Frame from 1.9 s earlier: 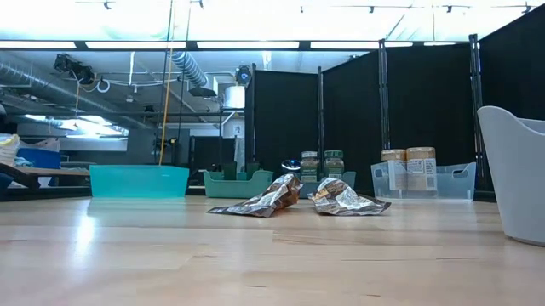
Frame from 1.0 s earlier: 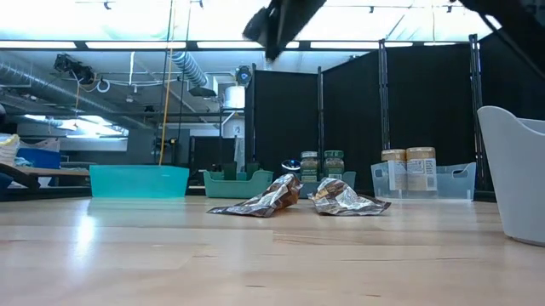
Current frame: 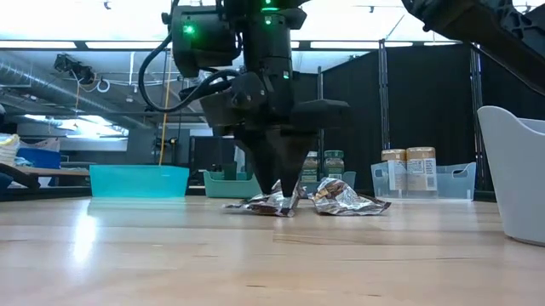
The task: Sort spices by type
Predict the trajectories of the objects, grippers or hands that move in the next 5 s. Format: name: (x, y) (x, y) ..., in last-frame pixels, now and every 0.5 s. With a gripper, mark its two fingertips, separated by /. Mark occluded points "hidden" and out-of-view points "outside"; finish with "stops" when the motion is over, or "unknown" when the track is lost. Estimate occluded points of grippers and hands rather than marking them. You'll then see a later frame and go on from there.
brown and silver snack bag: (272, 201) (277, 201) (278, 201) (279, 200) (278, 201) (249, 194) (166, 97) (156, 94) (143, 118) (152, 172) (148, 183)
robot's right gripper: (284, 205)/(265, 202) (287, 186)/(271, 184) (294, 197)/(279, 196) (289, 174)/(282, 177) (284, 204)/(282, 204) (268, 202)/(268, 202) (168, 85)/(169, 85) (183, 96)/(183, 96) (170, 125)/(170, 126) (167, 121)/(170, 125) (188, 34)/(188, 39)

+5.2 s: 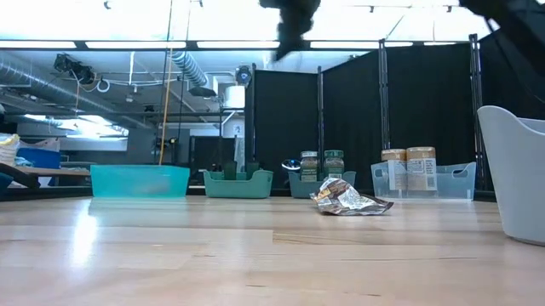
crumpled silver and orange snack bag: (347, 200) (347, 200) (349, 201) (318, 184) (191, 105) (172, 127) (167, 130) (153, 172) (139, 184) stops
robot's right gripper: (261, 64)/(261, 67) (302, 105)/(300, 114) (325, 195)/(326, 198) (329, 216)/(329, 217) (204, 123)/(207, 126) (173, 102)/(175, 104) (184, 131)/(187, 135) (180, 125)/(187, 133) outside outside outside

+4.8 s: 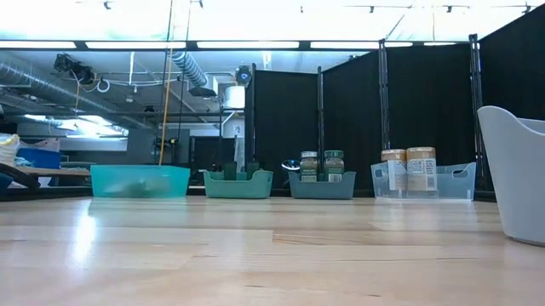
robot's left gripper: outside outside outside outside (132, 8)/outside (137, 18)/outside (139, 24)/outside (138, 21)/outside (145, 41)/(123, 14) (140, 36)/(109, 5) (140, 36)/(108, 2)
robot's right gripper: outside outside outside outside outside outside outside/(450, 19) (460, 22)/(441, 42) (461, 30)/(442, 45) (461, 47)/(441, 59) (461, 48)/(441, 59)

